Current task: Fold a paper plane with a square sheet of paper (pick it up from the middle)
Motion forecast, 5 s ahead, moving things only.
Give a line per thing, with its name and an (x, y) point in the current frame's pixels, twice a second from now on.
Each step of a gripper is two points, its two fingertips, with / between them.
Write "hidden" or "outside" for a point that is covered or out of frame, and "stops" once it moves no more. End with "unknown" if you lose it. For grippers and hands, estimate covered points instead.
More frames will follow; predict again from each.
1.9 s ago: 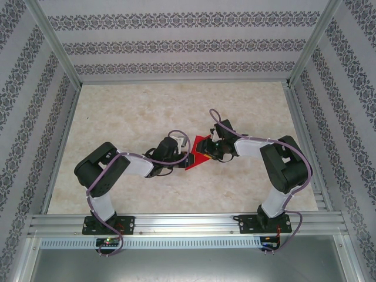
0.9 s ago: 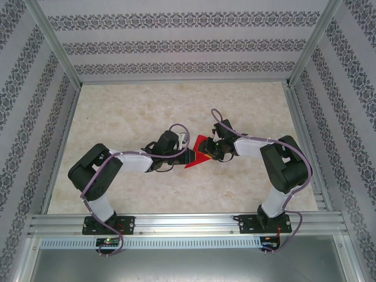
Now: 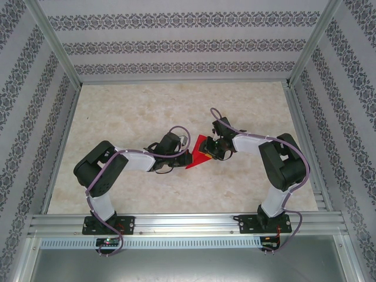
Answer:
robot's right gripper: (200, 152)/(206, 155) (200, 152)/(206, 156) (199, 153)/(207, 156) (199, 153)/(207, 157) (199, 153)/(207, 157) (198, 153)/(206, 157) (198, 151)/(206, 155) (200, 141)/(202, 142) (196, 152)/(196, 152) (199, 152)/(199, 152) (203, 142)/(203, 142)

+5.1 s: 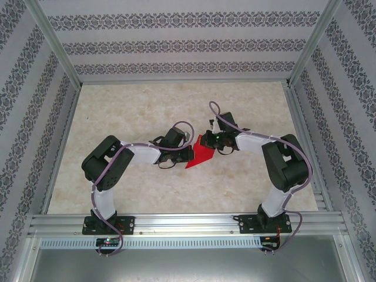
robot's left gripper: (192, 157)/(192, 157) (192, 157)/(192, 157) (192, 157)/(193, 157) (193, 157)/(193, 157) (193, 157)/(193, 157) (194, 158)/(197, 158) (191, 162)/(194, 162) (190, 163)/(192, 163) (190, 163)/(192, 163) (189, 167)/(190, 167) (189, 167)/(191, 166)
robot's right gripper: (200, 143)/(200, 144) (198, 149)/(198, 149) (216, 134)/(216, 134) (206, 138)/(206, 138) (198, 151)/(198, 151) stops

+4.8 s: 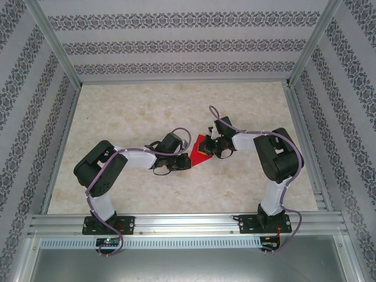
robot's left gripper: (189, 167)/(190, 167) (193, 159)/(194, 159) (191, 163)/(192, 163) (187, 168)/(187, 168) (189, 163)/(189, 163) stops
robot's right gripper: (199, 151)/(199, 151) (199, 151)/(199, 151) (199, 151)/(199, 151) (198, 152)/(199, 152) (198, 152)/(199, 152) (198, 151)/(199, 151) (194, 152)/(194, 152) (192, 159)/(192, 160) (192, 159)/(192, 159) (197, 156)/(197, 156) (208, 142)/(208, 142)

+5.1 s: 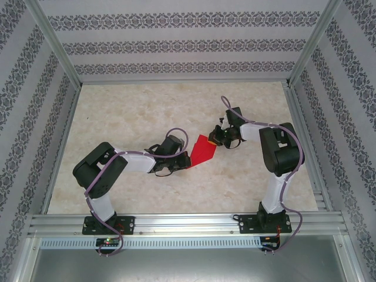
red folded paper: (201, 150) (201, 151) (201, 151) (200, 151) (198, 149) (195, 143) (190, 132) (190, 132) (182, 134) (174, 137) (177, 143)
robot's left gripper: (189, 165)/(190, 165) (189, 165)/(190, 165) (186, 158)/(194, 155) (179, 158)/(189, 155) (168, 160)/(181, 154) (168, 158)/(183, 148) (182, 143)/(188, 133) (186, 136)/(186, 135) (173, 131)/(173, 131) (161, 138)/(162, 138) (177, 148)/(184, 150)
robot's right gripper: (209, 141)/(209, 141) (218, 129)/(219, 130) (208, 141)/(214, 147) (197, 147)/(202, 152) (195, 146)/(196, 147) (194, 139)/(194, 139) (191, 128)/(191, 128) (190, 130)/(190, 132) (206, 122)/(214, 130) (216, 130)/(229, 138) (224, 136)/(237, 145)

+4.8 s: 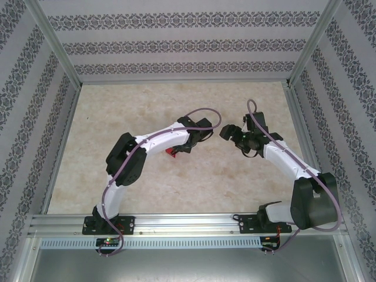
red folded paper: (176, 141) (178, 144) (179, 147) (180, 147) (184, 148) (188, 149) (189, 149) (190, 149) stops
robot's left gripper: (171, 144)/(174, 145) (177, 147)/(189, 147) (147, 150)/(162, 144) (143, 153)/(158, 146) (144, 153)/(160, 146) (149, 156)/(164, 148) (162, 154)/(174, 146) (172, 158)/(183, 150) (180, 158)/(188, 151) (184, 154)/(190, 149) (187, 150)/(189, 148)
robot's right gripper: (222, 134)/(235, 143) (223, 137)/(235, 146) (181, 149)/(189, 151) (175, 152)/(183, 153) (185, 156)/(191, 154) (189, 149)/(197, 149) (190, 151)/(197, 152) (193, 151)/(198, 153) (194, 150)/(199, 152) stops

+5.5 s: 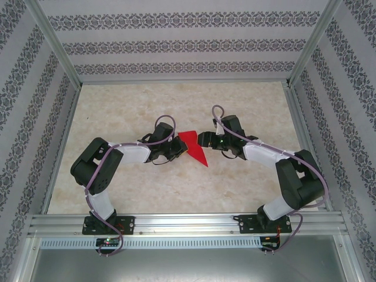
red folded paper: (192, 147) (191, 146) (190, 145) (190, 145) (190, 145) (182, 149) (182, 150) (181, 152) stops
robot's left gripper: (186, 150)/(187, 150) (185, 151)/(186, 150) (182, 149)/(183, 148) (183, 150)/(184, 148) (171, 146)/(176, 141) (162, 144)/(168, 137) (167, 149)/(172, 144) (169, 154)/(173, 150) (168, 153)/(172, 149) (170, 152)/(174, 149) (172, 153)/(175, 151)
robot's right gripper: (198, 140)/(208, 142) (194, 157)/(205, 151) (186, 162)/(194, 152) (187, 154)/(192, 148) (189, 153)/(191, 151) (188, 152)/(189, 152) (186, 154)/(187, 154) (180, 156)/(181, 156) (179, 156)/(179, 156) stops

